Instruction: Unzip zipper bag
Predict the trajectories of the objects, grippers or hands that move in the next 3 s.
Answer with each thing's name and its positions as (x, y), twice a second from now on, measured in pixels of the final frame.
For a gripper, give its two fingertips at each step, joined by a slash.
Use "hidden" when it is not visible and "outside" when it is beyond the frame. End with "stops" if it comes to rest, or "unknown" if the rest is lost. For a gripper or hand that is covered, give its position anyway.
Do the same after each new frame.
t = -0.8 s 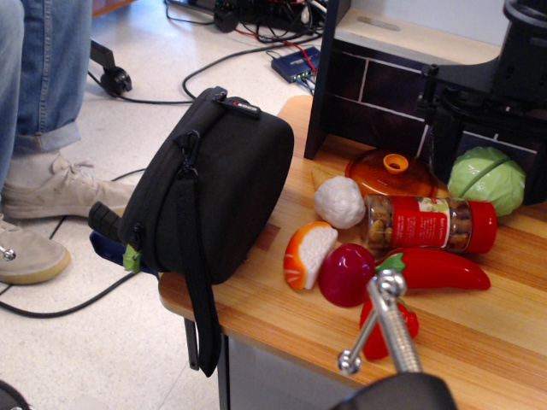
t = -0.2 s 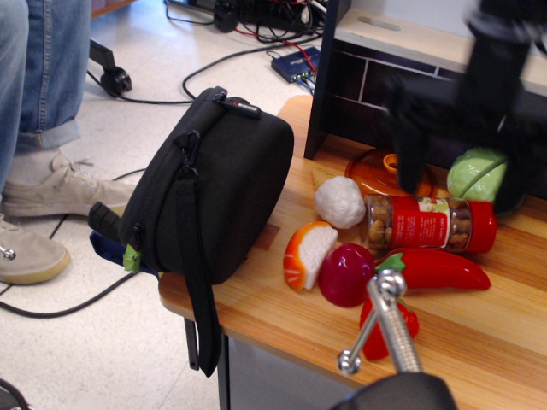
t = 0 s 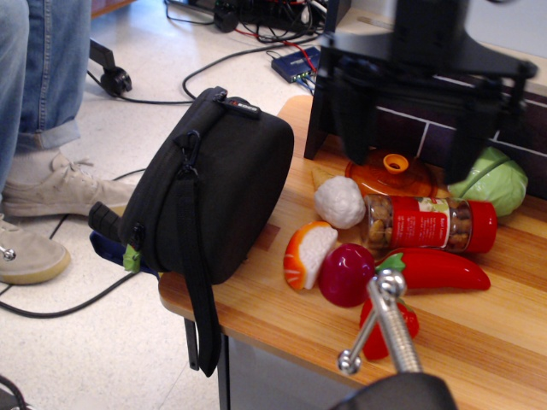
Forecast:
black robot gripper: (357, 163)/(454, 182) (195, 186)/(276, 214) (89, 213)/(156, 248) (65, 248)/(124, 286) (82, 263)/(139, 300) (108, 279)/(137, 296) (119, 277)/(139, 284)

